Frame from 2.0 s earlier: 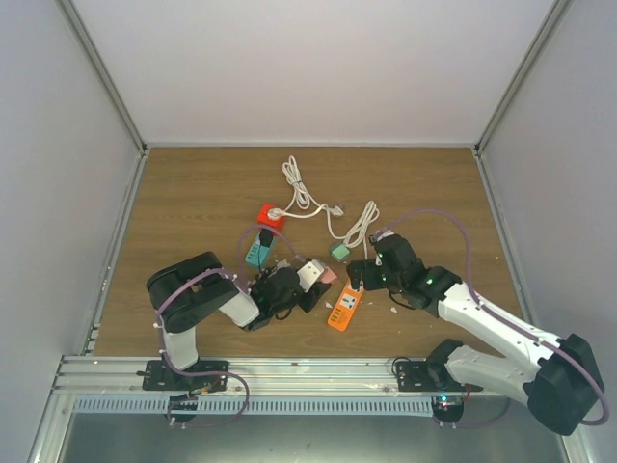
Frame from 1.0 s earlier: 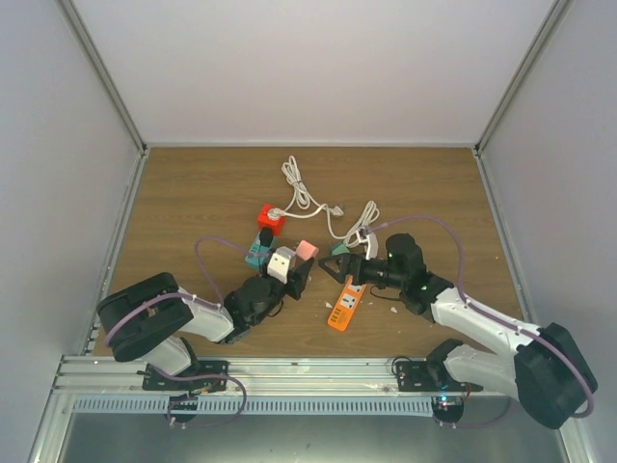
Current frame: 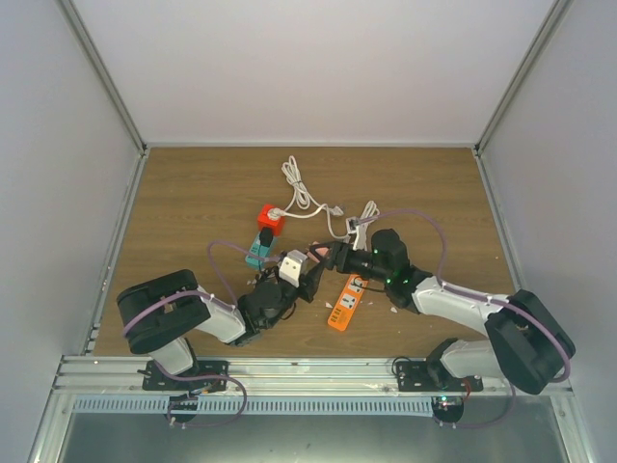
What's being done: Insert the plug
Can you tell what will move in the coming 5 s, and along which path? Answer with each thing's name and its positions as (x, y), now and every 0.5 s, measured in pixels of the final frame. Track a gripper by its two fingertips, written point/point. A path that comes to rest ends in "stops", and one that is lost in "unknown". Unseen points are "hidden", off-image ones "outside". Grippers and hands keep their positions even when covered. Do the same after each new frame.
pink plug adapter: (317, 252) (315, 246) (314, 246) (342, 232) (370, 226) (370, 267) (364, 291) (363, 296) (363, 282) stops
robot's left gripper: (311, 254)/(325, 261) (310, 249)/(323, 255) (309, 249)/(323, 255) (311, 252)/(339, 273) (325, 289)/(344, 320) (327, 297)/(345, 328) (327, 293)/(347, 323) (318, 302)/(336, 334) stops
robot's right gripper: (311, 248)/(321, 250) (308, 249)/(316, 251) (312, 247)/(317, 248) (337, 234)/(343, 235) (366, 226)/(376, 229) (363, 263)/(374, 266) (353, 283)/(364, 286) (355, 289)/(366, 293) (358, 279)/(369, 283) (358, 281)/(368, 285) (358, 286)/(368, 290)

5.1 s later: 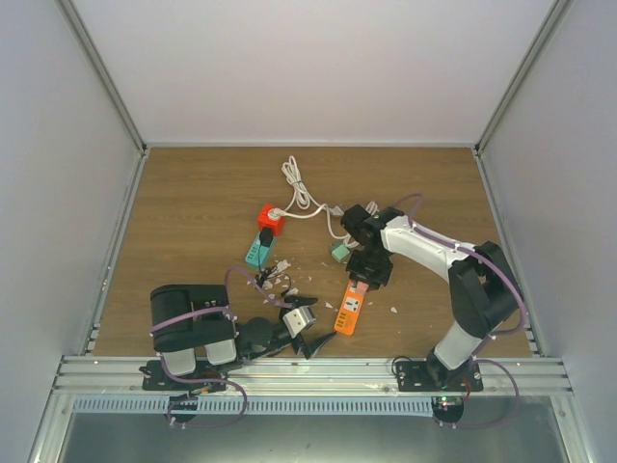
pink plug adapter: (362, 287) (364, 280) (370, 271) (374, 261) hidden hidden hidden hidden hidden (366, 231) hidden
orange power strip: (351, 306) (355, 301) (360, 293) (365, 282) (366, 271) (364, 262) (359, 253) stops
bundled white cords: (326, 204) (326, 202) (326, 200) (324, 197) (321, 194) (319, 191) stops
robot's left gripper: (318, 300)/(336, 334) (316, 299)/(334, 333) (316, 300)/(334, 333) (316, 299)/(335, 333) (316, 299)/(335, 333) (315, 298)/(334, 331) (315, 298)/(334, 331) (315, 298)/(334, 331) (313, 298)/(333, 330) (305, 294)/(325, 325) (298, 284)/(319, 313)
robot's right gripper: (358, 286)/(368, 290) (360, 282)/(370, 285) (366, 272)/(376, 276) (369, 268)/(379, 271) (371, 249)/(380, 252) (367, 243)/(377, 245) (361, 234)/(370, 236) (350, 240)/(372, 243) (339, 205)/(373, 210) (333, 197)/(368, 188) (316, 245)/(340, 228)

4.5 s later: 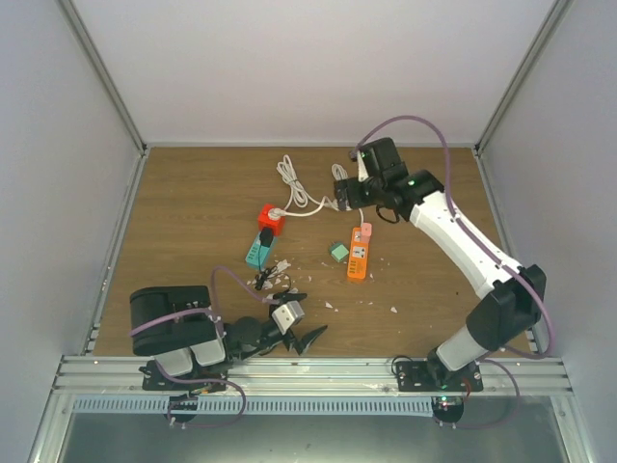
green plug adapter: (339, 252) (339, 252) (339, 252) hidden hidden hidden hidden hidden (320, 288) (315, 292) (314, 293)
robot's left gripper: (306, 294)/(326, 326) (298, 284)/(319, 314) (294, 278)/(316, 306) (291, 273)/(314, 301) (291, 273)/(313, 301) (289, 277)/(306, 302) (303, 285)/(313, 299) (311, 287)/(316, 293) (313, 285)/(320, 288) (318, 285)/(321, 287) (319, 286)/(321, 288)
robot's right gripper: (335, 194)/(371, 186) (317, 243)/(342, 227) (314, 260)/(335, 245) (324, 257)/(345, 244) (327, 257)/(347, 246) (327, 262)/(338, 255) (328, 260)/(341, 253) (329, 284)/(341, 273) (323, 295)/(332, 281) (318, 305)/(326, 290) (319, 306)/(327, 291)

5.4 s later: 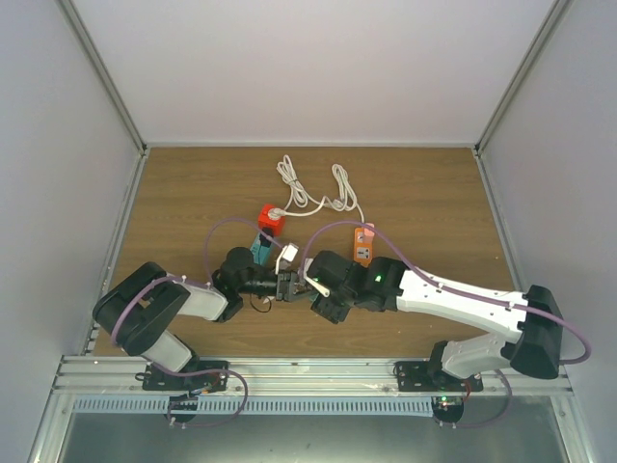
green plug adapter: (314, 293) (313, 291) (307, 275) (303, 262) (300, 260) (300, 259) (302, 259) (303, 259) (302, 259) (303, 259) (323, 247)
robot's left gripper: (320, 287)/(321, 289) (314, 281)/(316, 283) (302, 259)/(303, 262) (296, 250)/(298, 254) (293, 247)/(295, 252) (292, 247)/(293, 252) (294, 248)/(296, 253) (295, 247)/(297, 252) (294, 246)/(296, 251) (289, 240)/(296, 255) (268, 228)/(285, 243)
robot's right gripper: (318, 308)/(331, 283) (312, 301)/(336, 268) (310, 285)/(328, 268) (307, 283)/(312, 267) (301, 275)/(308, 260) (301, 268)/(305, 254) (292, 265)/(295, 254) (293, 261)/(295, 254) (297, 262)/(300, 255) (299, 261)/(300, 256) (322, 246)/(325, 243)

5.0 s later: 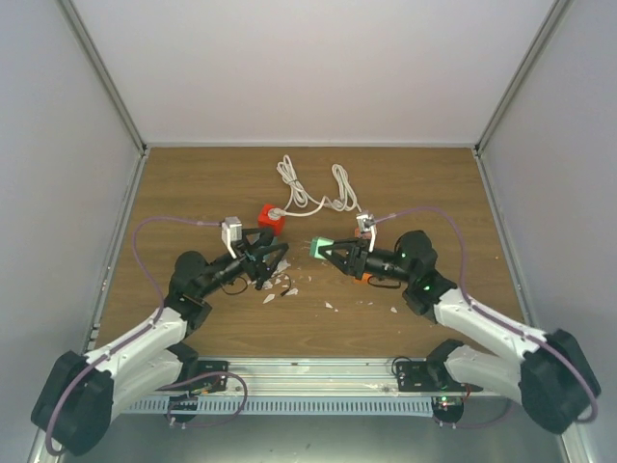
green plug adapter: (321, 248) (355, 241) hidden (381, 255) (376, 255) stops
robot's left gripper: (270, 228)/(286, 244) (262, 246)/(283, 251) (288, 258)/(310, 271) (289, 251)/(316, 266) stops
robot's right gripper: (320, 248)/(323, 245) (353, 236)/(362, 237) (382, 247)/(392, 248) (376, 253)/(386, 252) (371, 253)/(380, 253) stops

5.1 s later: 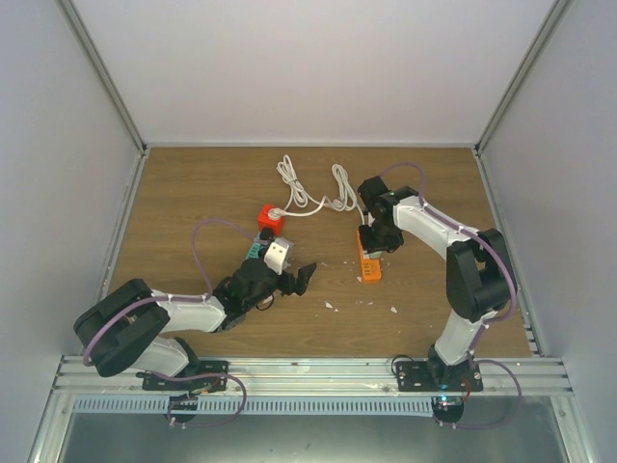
teal power strip with black plug: (260, 249) (260, 249) (260, 249) (260, 249) (260, 249) (260, 249) (260, 249) (260, 249) (261, 248) (267, 242) (269, 239)
robot's left gripper: (287, 249)/(315, 265) (288, 250)/(315, 266) (287, 250)/(315, 265) (286, 250)/(315, 265) (286, 249)/(314, 265) (286, 249)/(314, 265) (279, 241)/(306, 255) (250, 256)/(279, 258) (246, 260)/(277, 262) (253, 251)/(284, 254) (245, 243)/(278, 246)
robot's right gripper: (370, 250)/(379, 249) (369, 252)/(378, 251) (368, 252)/(377, 252) (368, 252)/(377, 251) (355, 255)/(373, 253) (348, 248)/(382, 244) (344, 266)/(376, 261) (345, 265)/(378, 260) (349, 265)/(382, 260) (343, 268)/(373, 263) (342, 268)/(373, 264)

